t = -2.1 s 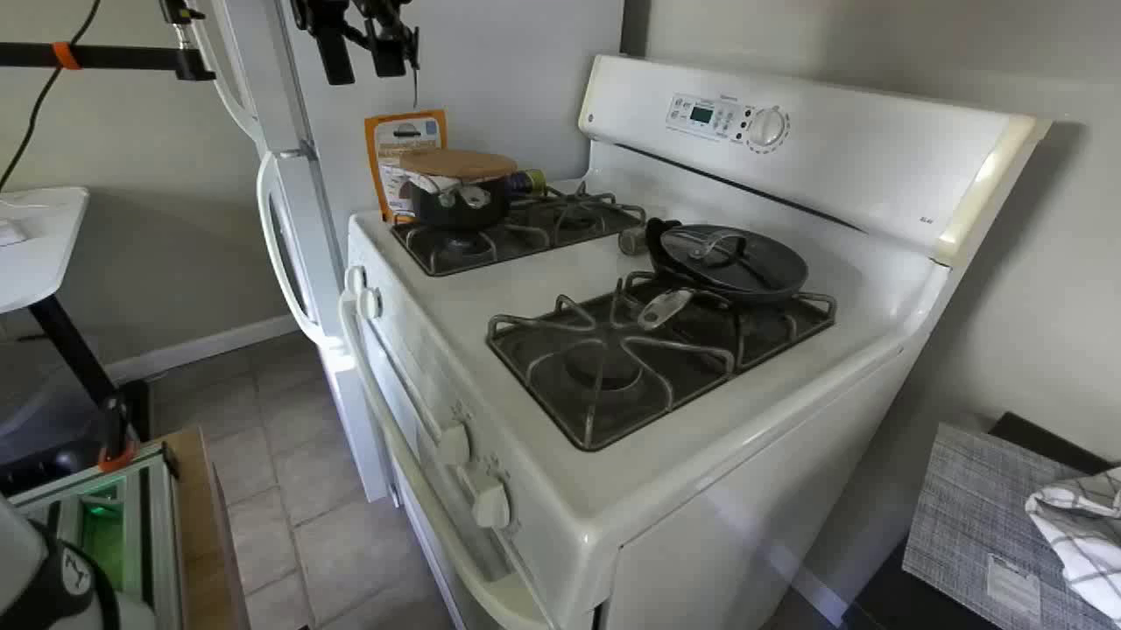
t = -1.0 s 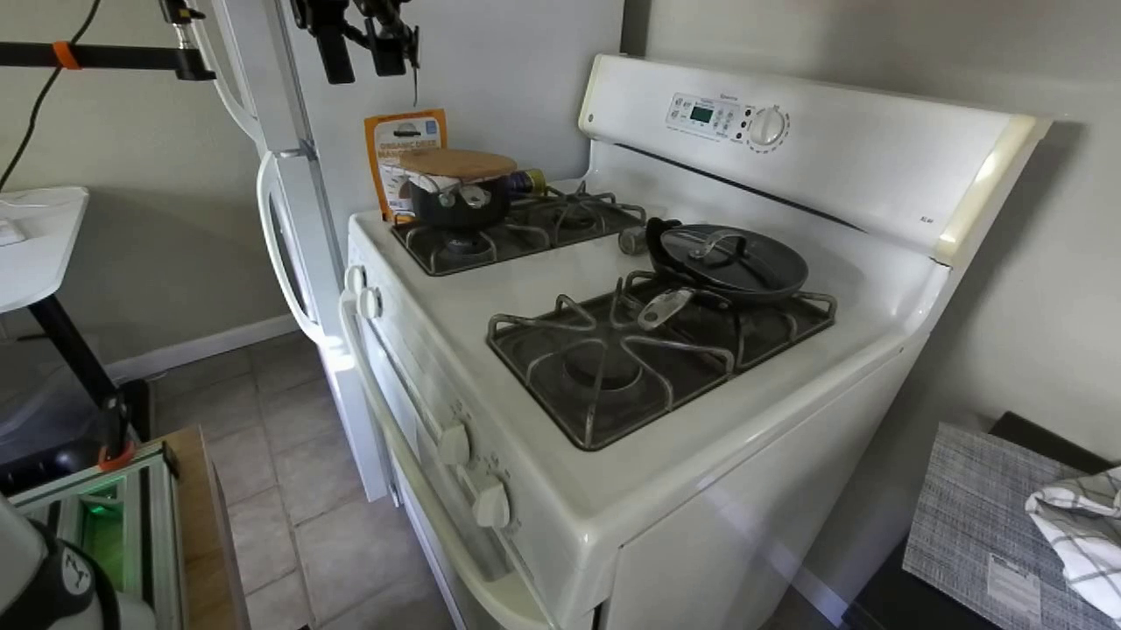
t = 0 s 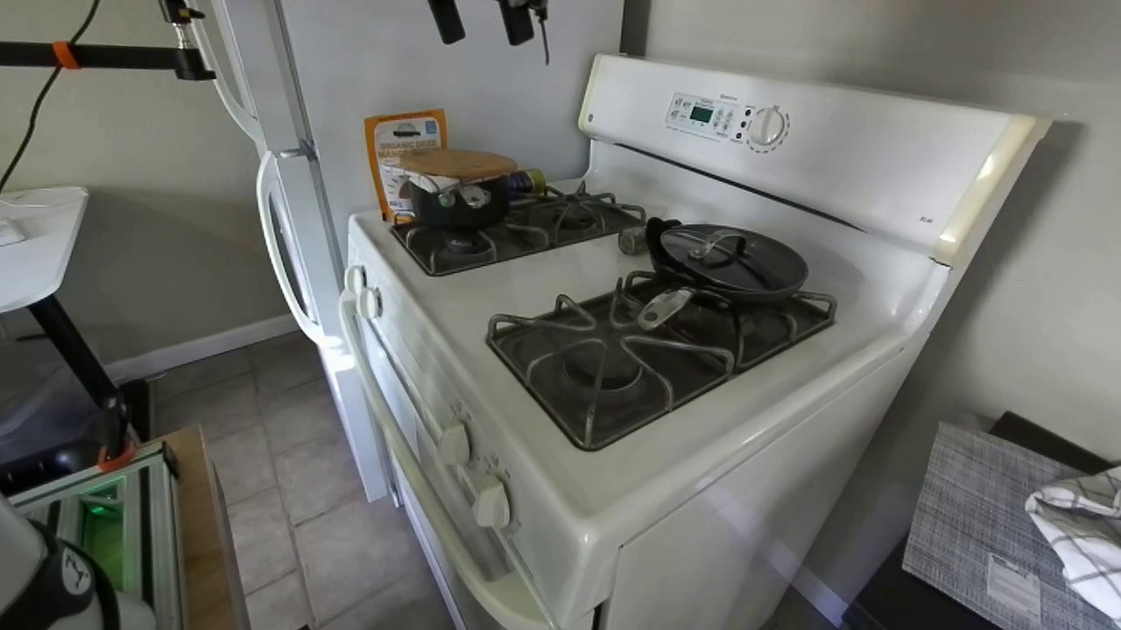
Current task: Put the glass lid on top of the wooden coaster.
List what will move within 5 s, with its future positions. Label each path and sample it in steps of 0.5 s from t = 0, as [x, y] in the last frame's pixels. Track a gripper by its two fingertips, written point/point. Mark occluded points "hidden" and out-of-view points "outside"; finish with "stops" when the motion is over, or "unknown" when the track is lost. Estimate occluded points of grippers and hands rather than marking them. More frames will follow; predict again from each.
gripper: [523, 42]/[459, 43] [649, 96]/[585, 76] [669, 90]/[606, 70] [714, 148]/[659, 108] [726, 214]/[675, 171] [746, 233]/[692, 193] [739, 251]/[694, 215] [727, 258]/[694, 233] [725, 261]/[700, 243] [719, 253]/[712, 248] [722, 225]/[714, 221]

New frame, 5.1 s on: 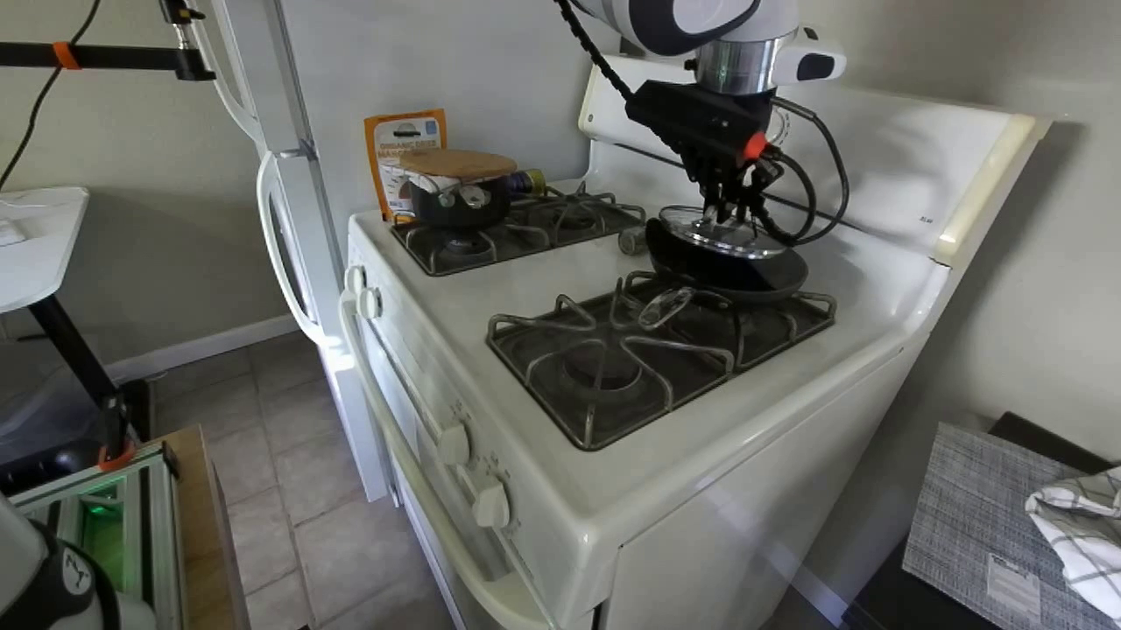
glass lid: [722, 231] [666, 200] [611, 169] [555, 139] [503, 128] [475, 129] [451, 132] [447, 134] [449, 136] [452, 147] [454, 159]
gripper: [721, 220]/[713, 216] [687, 187]/[678, 184] [623, 152]/[615, 151] [554, 127]/[546, 127] [500, 116]/[491, 115] [467, 119]/[458, 118] [452, 123]/[444, 123] [449, 123]/[441, 122] [456, 126]/[448, 126] [457, 136]/[449, 135] [470, 139]/[446, 137]

